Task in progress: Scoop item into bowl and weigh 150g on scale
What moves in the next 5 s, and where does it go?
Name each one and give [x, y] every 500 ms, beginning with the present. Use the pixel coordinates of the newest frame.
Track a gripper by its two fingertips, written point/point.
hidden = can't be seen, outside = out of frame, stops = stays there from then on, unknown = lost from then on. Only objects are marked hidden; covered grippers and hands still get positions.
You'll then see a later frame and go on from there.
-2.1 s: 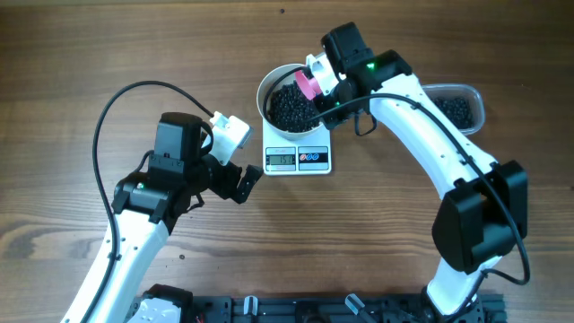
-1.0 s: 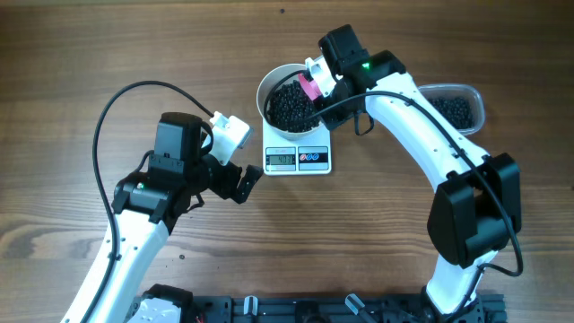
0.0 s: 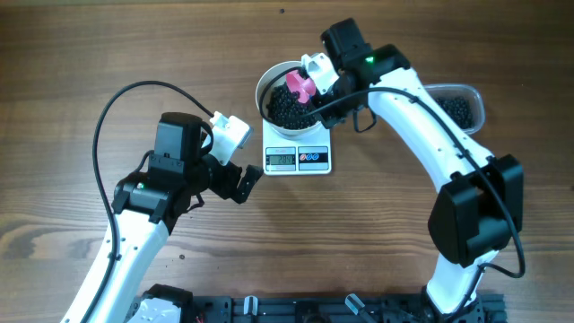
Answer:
pink scoop with blue handle: [307, 90] [315, 65] [317, 60] [314, 69] [309, 84] [304, 94] [300, 97] [299, 97] [307, 86] [326, 73] [403, 54]
robot's right gripper: [321, 113]/[322, 113] [327, 91]/[327, 91] [325, 88]/[326, 88] [326, 96]/[327, 96] [322, 106]/[323, 106] [324, 115]/[324, 114] [323, 115]/[324, 114] [314, 120]/[314, 119] [321, 110]/[322, 110] [329, 96]/[330, 96] [417, 92]/[418, 92]

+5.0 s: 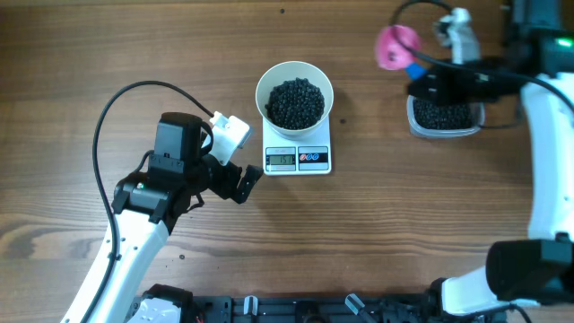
pink scoop with blue handle: [403, 54] [461, 84] hidden hidden [399, 30] [318, 61] [293, 78] [295, 78] [293, 82] [292, 86] [292, 87]
robot's right gripper: [417, 92]/[418, 92] [488, 122]/[490, 122] [483, 127]/[485, 127] [475, 117]/[476, 117] [420, 64]/[421, 64] [330, 85]/[331, 84] [314, 100]/[315, 99] [319, 96]/[320, 96] [319, 101]/[320, 101] [316, 106]/[316, 105] [310, 109]/[311, 108]

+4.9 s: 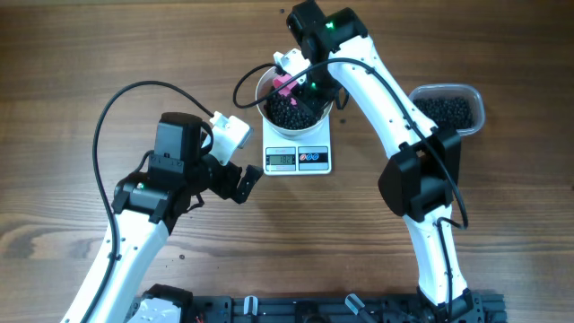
pink scoop with blue handle: [291, 90] [300, 77] [308, 69] [331, 60] [380, 41] [430, 23] [474, 41] [474, 84] hidden [442, 96] [440, 105]
robot's right gripper: [311, 108]/[312, 108] [319, 103]/[319, 103] [327, 86]/[327, 85] [330, 93]/[331, 93] [339, 83]/[340, 83] [419, 54]/[420, 54] [484, 69]/[485, 69] [479, 118]/[480, 118] [469, 128]/[471, 128] [448, 118]/[449, 118] [431, 116]/[431, 116]

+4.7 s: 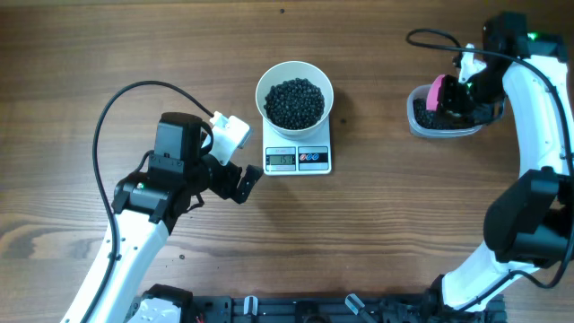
pink scoop with blue handle: [442, 96] [439, 111] [441, 120] stops
robot's right gripper: [435, 119]/[436, 120] [431, 125]/[433, 127] [419, 116]/[448, 144] [452, 115]/[489, 145] [485, 104]/[527, 137] [489, 147]/[544, 172] [507, 132]/[567, 154] [468, 141]/[520, 152] [459, 153]/[508, 163] [458, 152]/[506, 162] [449, 153]/[496, 162]

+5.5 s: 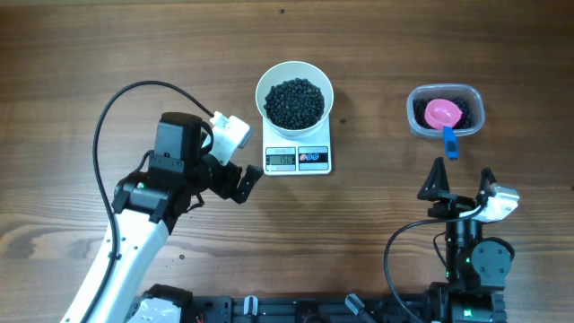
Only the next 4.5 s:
robot's left gripper: [226, 146]/[262, 172] [226, 146]/[262, 172] [226, 146]/[262, 172] [226, 146]/[262, 172] [224, 155]/[260, 180] [194, 178]/[238, 208] [185, 174]/[232, 198] [178, 164]/[226, 182] [174, 168]/[221, 178] [174, 168]/[221, 178]

